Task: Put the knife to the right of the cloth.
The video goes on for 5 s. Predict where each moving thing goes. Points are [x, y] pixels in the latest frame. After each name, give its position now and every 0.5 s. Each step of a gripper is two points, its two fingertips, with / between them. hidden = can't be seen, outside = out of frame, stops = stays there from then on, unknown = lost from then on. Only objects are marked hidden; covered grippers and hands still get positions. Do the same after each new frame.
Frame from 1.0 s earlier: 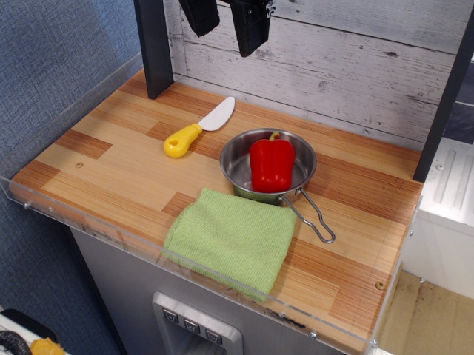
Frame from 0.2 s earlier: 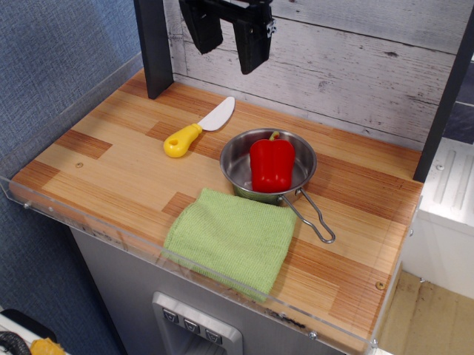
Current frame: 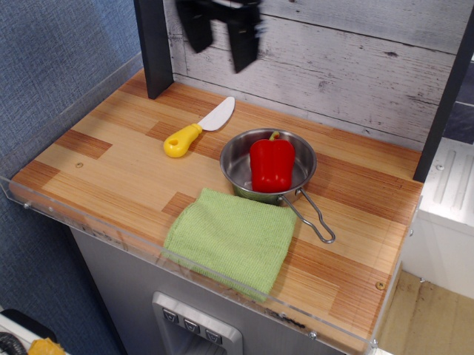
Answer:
yellow-handled toy knife: [199, 128] [199, 128] [199, 128] [202, 128] [215, 130] [217, 138] [207, 82] [312, 88] [402, 122] [385, 144] [362, 155]
black robot gripper: [199, 51]/[239, 72] [174, 85]/[211, 104] [148, 119]/[184, 136] [168, 142]/[201, 158] [187, 152]/[216, 166] [187, 159]/[212, 172] [175, 109]/[204, 121] [278, 118]/[314, 136] [365, 156]/[407, 179] [348, 174]/[389, 198] [326, 185]/[366, 207]

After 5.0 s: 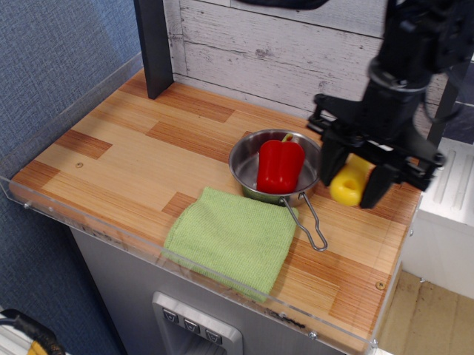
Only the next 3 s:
yellow-handled toy knife: [362, 155] [351, 176] [343, 205] [336, 220] stops
small steel pan: [278, 169] [278, 168] [279, 166] [292, 167] stops
red bell pepper: [280, 166] [280, 165] [280, 165] [290, 164] stops
black robot gripper: [326, 185]/[366, 207] [318, 206]/[357, 227] [311, 234]/[350, 256] [305, 233]/[353, 259] [295, 205]/[353, 235] [273, 126]/[333, 152] [222, 98]/[276, 114]

